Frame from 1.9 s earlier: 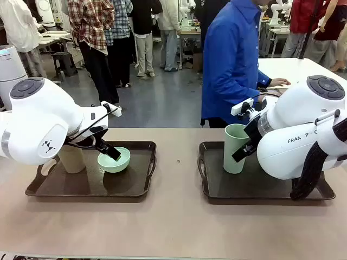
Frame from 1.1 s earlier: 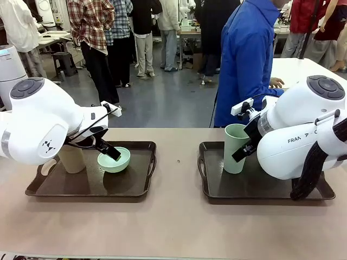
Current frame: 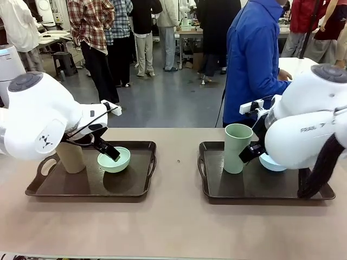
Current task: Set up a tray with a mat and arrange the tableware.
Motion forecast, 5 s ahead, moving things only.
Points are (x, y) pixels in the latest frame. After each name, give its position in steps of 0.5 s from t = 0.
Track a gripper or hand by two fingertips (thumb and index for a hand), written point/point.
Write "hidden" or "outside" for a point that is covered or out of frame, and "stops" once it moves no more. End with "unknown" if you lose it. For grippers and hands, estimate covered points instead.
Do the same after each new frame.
beige cloth mat: hidden (293, 83) (290, 76) (281, 76) (268, 86) (240, 92) (192, 94) (156, 94) (130, 100) (112, 107) (105, 110)
hand on the left: outside (308, 87)/(315, 90) (304, 76)/(311, 80) (288, 72)/(294, 77) (266, 78)/(269, 83) (232, 83)/(231, 88) (184, 84)/(178, 88) (153, 82)/(148, 84) (127, 87)/(122, 88) (106, 94)/(100, 96) (96, 99)/(89, 101)
hand on the right: (287, 81)/(292, 79) (292, 79)/(298, 77) (291, 71)/(298, 69) (281, 70)/(288, 69) (269, 76)/(274, 77) (245, 82)/(250, 85) (205, 86)/(210, 91) (167, 89)/(168, 96) (142, 95)/(143, 103) (125, 100)/(129, 107) (119, 102)/(125, 108)
robot's left gripper: (117, 159)/(100, 147) (88, 155)/(68, 146) (80, 156)/(59, 148) (76, 153)/(60, 149) (29, 127)/(26, 143) (8, 109)/(14, 135) (23, 111)/(25, 136) (21, 114)/(24, 139) stops
robot's right gripper: (265, 153)/(244, 162) (309, 149)/(282, 157) (318, 148)/(289, 157) (318, 160)/(293, 162) outside outside outside outside stops

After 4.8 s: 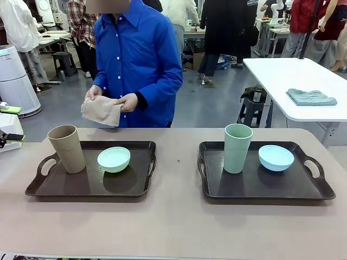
beige cloth mat: (101, 110) (111, 109) (111, 110) (102, 112) (102, 112) (107, 109) (113, 103) (118, 99) (121, 98) (114, 92) (115, 96)
hand on the left: (93, 99)/(87, 101) (100, 99)/(93, 102) (99, 101)/(91, 104) (89, 102)/(81, 106) (87, 103)/(80, 106) (93, 98)/(88, 100) (103, 89)/(104, 88) (110, 82)/(115, 79) (105, 83)/(108, 84) (99, 74)/(102, 73) (106, 74)/(110, 72)
hand on the right: (114, 103)/(120, 109) (127, 101)/(132, 107) (129, 100)/(134, 106) (121, 103)/(126, 109) (121, 102)/(127, 109) (123, 98)/(127, 102) (117, 92)/(117, 90) (114, 86)/(111, 80) (122, 80)/(120, 78) (125, 81)/(122, 79) (121, 80)/(118, 78)
robot's left gripper: (20, 113)/(24, 138) (20, 113)/(24, 138) (20, 113)/(24, 138) (20, 113)/(24, 138) (18, 111)/(22, 136) outside/(0, 119) outside outside (1, 135)/outside (15, 129)/(11, 114) (12, 136)/(21, 124)
robot's right gripper: outside outside outside outside outside outside (323, 91)/(316, 83) (239, 92)/(220, 88) (232, 93)/(214, 86) (226, 90)/(203, 83) (186, 99)/(159, 97)

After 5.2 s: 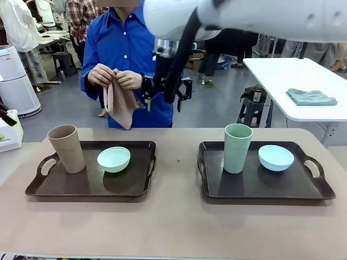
tall brown cup: (68, 149) (68, 149) (68, 149) (68, 149) (68, 149) (68, 149) (68, 149) (69, 150) (70, 152) (71, 150) (65, 143)
mint green bowl: (114, 159) (114, 159) (114, 159) (114, 159) (114, 159) (114, 159) (114, 159) (114, 159) (114, 159) (114, 157) (113, 149)
beige cloth mat: (120, 100) (120, 101) (121, 100) (116, 98) (111, 94) (109, 91) (108, 87) (113, 86) (114, 83) (120, 87) (121, 91)
hand on the left: (111, 77)/(115, 75) (114, 75)/(118, 72) (113, 77)/(117, 73) (101, 76)/(103, 74) (92, 72)/(94, 69) (100, 63)/(103, 60) (107, 54)/(111, 51) (111, 58)/(115, 55) (106, 66)/(110, 65) (103, 68)/(107, 67) (106, 71)/(109, 71)
hand on the right: (119, 77)/(116, 75) (119, 77)/(116, 74) (120, 77)/(117, 74) outside outside outside outside (120, 61)/(116, 59) (124, 59)/(121, 56) (134, 65)/(130, 63) outside
robot's left gripper: (2, 140)/(15, 126) (13, 138)/(26, 122) (23, 143)/(37, 126) (22, 143)/(35, 127) (24, 148)/(38, 133) (34, 152)/(47, 136) (46, 155)/(59, 140) (53, 158)/(66, 143) (62, 159)/(74, 143) (75, 155)/(78, 151) (74, 155)/(77, 150)
robot's right gripper: (178, 110)/(151, 109) (153, 123)/(128, 120) (146, 126)/(120, 123) (145, 127)/(120, 123) (140, 145)/(115, 143) (146, 154)/(121, 153) (145, 157)/(121, 157) (142, 159)/(118, 159) (135, 160)/(123, 161) (129, 161)/(128, 161) (128, 160)/(126, 160)

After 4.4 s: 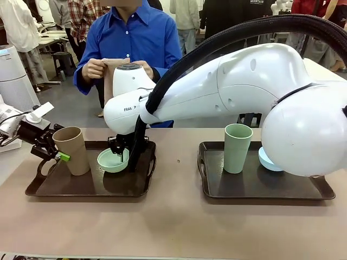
tall brown cup: (73, 151) (67, 144) (61, 137) (55, 131) (51, 128) (48, 125) stops
mint green bowl: (114, 159) (113, 150) (112, 142) (111, 133) (112, 130) (114, 128) stops
beige cloth mat: (119, 87) (121, 90) (123, 93) (125, 96) (115, 103) (104, 110) (101, 134) (92, 156) (87, 171) (89, 176) (89, 179)
hand on the left: (103, 67)/(106, 66) (105, 70)/(108, 70) (107, 73)/(111, 75) (110, 76)/(113, 80) (86, 83)/(86, 87) (63, 89)/(59, 95) (39, 122)/(33, 128) (22, 163)/(17, 169) (24, 177)/(19, 183) (54, 150)/(51, 156) (72, 134)/(70, 140)
hand on the right: (134, 65)/(130, 63) outside outside outside outside (156, 96)/(159, 101) (159, 132)/(161, 139) (147, 164)/(147, 171) (145, 174)/(142, 181) (155, 150)/(153, 157) (161, 136)/(159, 143)
robot's left gripper: (75, 156)/(78, 150) (75, 155)/(78, 151) (66, 156)/(75, 141) (53, 142)/(64, 126) (42, 132)/(54, 115) (44, 135)/(56, 118) stops
robot's right gripper: (133, 160)/(123, 161) (128, 161)/(127, 161) (127, 160)/(126, 160) (131, 134)/(129, 134) (139, 129)/(138, 129) (136, 128)/(134, 128) stops

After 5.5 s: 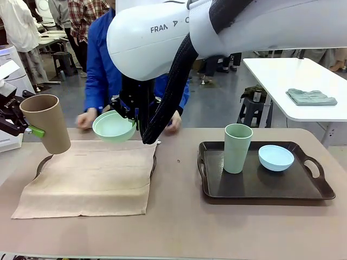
tall brown cup: (47, 124) (47, 124) (53, 126) (59, 130) (64, 138) (66, 143) (67, 144) (68, 146) (68, 147) (65, 149) (63, 149)
mint green bowl: (114, 127) (114, 127) (115, 123) (118, 131) (122, 143) (124, 149) (125, 153) (125, 156) stops
hand on the left: (87, 121)/(81, 126) (109, 109)/(106, 116) (119, 108)/(119, 114) (124, 109)/(124, 115) outside outside outside outside (241, 107)/(240, 111) (259, 104)/(258, 108) (287, 101)/(285, 105)
hand on the right: (169, 125)/(165, 131) outside (153, 119)/(151, 125) (155, 119)/(152, 125) (159, 119)/(155, 125) outside outside outside outside (261, 93)/(266, 91) (272, 90)/(277, 87)
robot's left gripper: (44, 134)/(56, 118) (44, 134)/(56, 118) (46, 136)/(58, 120) (58, 139)/(68, 124) (62, 148)/(70, 134) (65, 153)/(72, 139) (67, 153)/(74, 139) (66, 154)/(74, 139) (66, 156)/(75, 140) (58, 157)/(67, 142) (42, 155)/(48, 143)
robot's right gripper: (136, 128)/(135, 128) (136, 128)/(135, 128) (135, 122)/(133, 122) (137, 132)/(135, 132) (139, 145)/(137, 145) (142, 157)/(141, 157) (140, 159)/(139, 159) (140, 159)/(139, 159) (148, 158)/(129, 156) (142, 150)/(124, 147) (152, 142)/(131, 138)

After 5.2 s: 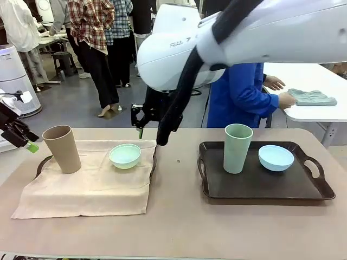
teal cloth mat: (311, 97) (312, 97) (309, 96) (298, 94) (277, 96) (256, 101) (242, 106) (239, 108) (243, 110) (248, 111) (248, 110)
hand on the left: (297, 100)/(295, 104) (312, 96)/(313, 102) (317, 92)/(319, 99) (301, 88)/(302, 96) (273, 89)/(273, 96) (246, 92)/(246, 99) (227, 95)/(225, 103) (223, 97)/(220, 105) (227, 99)/(223, 106) (232, 101)/(227, 107) (233, 100)/(227, 106)
hand on the right: (279, 87)/(285, 85) (292, 86)/(300, 84) (298, 85)/(308, 83) (291, 83)/(300, 82) (284, 82)/(292, 82) outside (250, 99)/(255, 105) (253, 100)/(258, 106) (258, 100)/(263, 107) (263, 101)/(268, 107) (264, 100)/(270, 107)
robot's left gripper: (36, 151)/(37, 140) (31, 140)/(22, 133) (33, 113)/(25, 105) (34, 113)/(26, 106) (34, 113)/(26, 106) (34, 113)/(26, 106) (34, 113)/(27, 106) (41, 112)/(27, 107) (34, 102)/(23, 109) outside/(0, 88) outside
robot's right gripper: (162, 140)/(141, 137) (197, 131)/(173, 130) (224, 113)/(197, 114) (223, 115)/(196, 116) (223, 115)/(196, 116) (223, 115)/(196, 116) (223, 115)/(196, 116) (244, 112)/(218, 111) (301, 108)/(278, 97) (312, 103)/(300, 82) (312, 103)/(299, 82)

